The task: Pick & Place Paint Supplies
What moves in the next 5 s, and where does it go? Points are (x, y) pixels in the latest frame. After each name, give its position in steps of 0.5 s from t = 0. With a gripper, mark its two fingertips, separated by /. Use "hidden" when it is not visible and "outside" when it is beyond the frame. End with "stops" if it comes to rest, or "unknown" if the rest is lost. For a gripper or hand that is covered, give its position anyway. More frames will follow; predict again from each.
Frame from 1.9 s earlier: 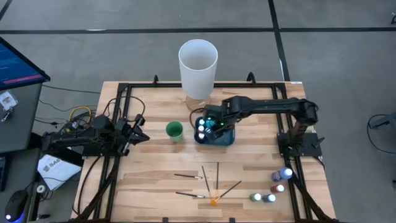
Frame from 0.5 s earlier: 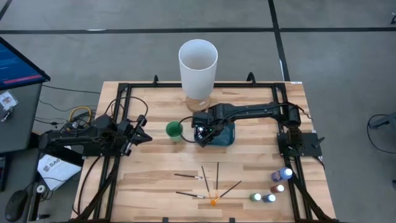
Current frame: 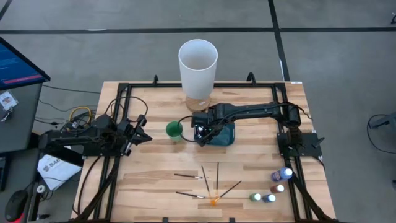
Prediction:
robot's right gripper: (207, 137)/(210, 134) (206, 137)/(210, 134) (206, 138)/(210, 134) (205, 138)/(210, 134) (209, 138)/(214, 134) (230, 143)/(236, 138) (253, 161)/(261, 158) (273, 170)/(282, 169) (283, 169)/(292, 167) (283, 175)/(292, 173) (284, 178)/(290, 176)

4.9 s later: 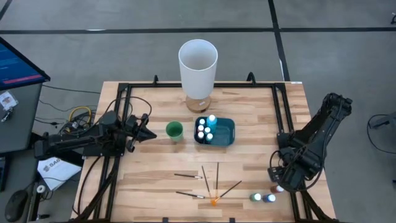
large dark blue paint bottle: hidden hidden hidden hidden (267, 152) (258, 144) (243, 130) (230, 121) (228, 125) (225, 125) (224, 125)
robot's left gripper: (157, 136)/(157, 137) (157, 134)/(157, 135) (157, 133)/(156, 133) (157, 121)/(157, 121) (157, 121)/(157, 122) (154, 119)/(154, 119) (154, 118)/(154, 119) (155, 127)/(155, 127) stops
robot's right gripper: (283, 177)/(290, 175) (285, 178)/(290, 177) (286, 177)/(291, 175) (286, 175)/(291, 174) (278, 163)/(283, 162) (261, 136)/(265, 133) (247, 120)/(250, 117) (238, 121)/(241, 118) (235, 124)/(238, 121) (230, 123)/(232, 120) (229, 123)/(231, 120)

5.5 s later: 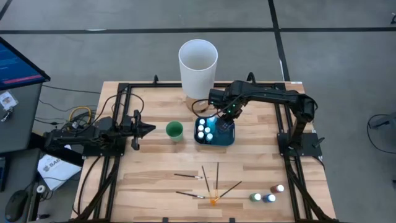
robot's right gripper: (228, 123)/(231, 119) (227, 124)/(230, 121) (225, 124)/(229, 120) (224, 123)/(228, 118) (230, 125)/(234, 118) (252, 142)/(259, 137) (271, 170)/(280, 167) (278, 186)/(287, 184) (282, 186)/(291, 184) (282, 182)/(290, 180) (277, 190)/(285, 188)

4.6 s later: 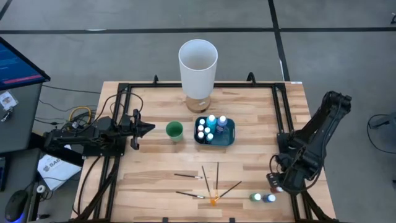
small red paint bottle: (277, 189) hidden hidden hidden hidden (244, 133) (230, 132) (221, 135) (217, 137) stops
robot's right gripper: (280, 185)/(288, 183) (276, 191)/(285, 189) (279, 190)/(284, 189) (281, 177)/(286, 176) (271, 156)/(275, 154) (252, 137)/(256, 135) (233, 131)/(236, 128) (224, 135)/(227, 132) (218, 137)/(221, 134) stops

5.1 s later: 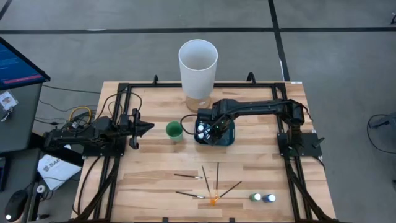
robot's right gripper: (216, 136)/(219, 133) (216, 137)/(219, 134) (216, 137)/(218, 134) (215, 137)/(219, 134) (216, 139)/(220, 137) (215, 140)/(220, 137) (214, 140)/(218, 136) (213, 141)/(219, 135) (214, 139)/(220, 134) (237, 147)/(244, 143) (257, 184)/(266, 181)

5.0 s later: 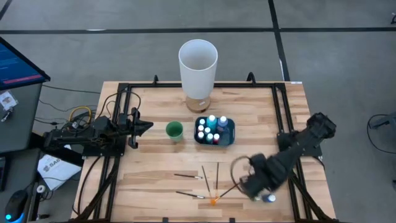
small green paint bottle: (255, 197) hidden hidden hidden hidden hidden hidden hidden hidden (232, 140) (223, 139)
robot's right gripper: (257, 184)/(266, 181) (255, 198)/(265, 197) (251, 200)/(261, 199) (253, 200)/(262, 199) (254, 196)/(263, 195) (252, 200)/(261, 199) (253, 201)/(258, 200) (249, 193)/(253, 191) (243, 160)/(247, 158) (235, 138)/(239, 136) (228, 135)/(231, 132)

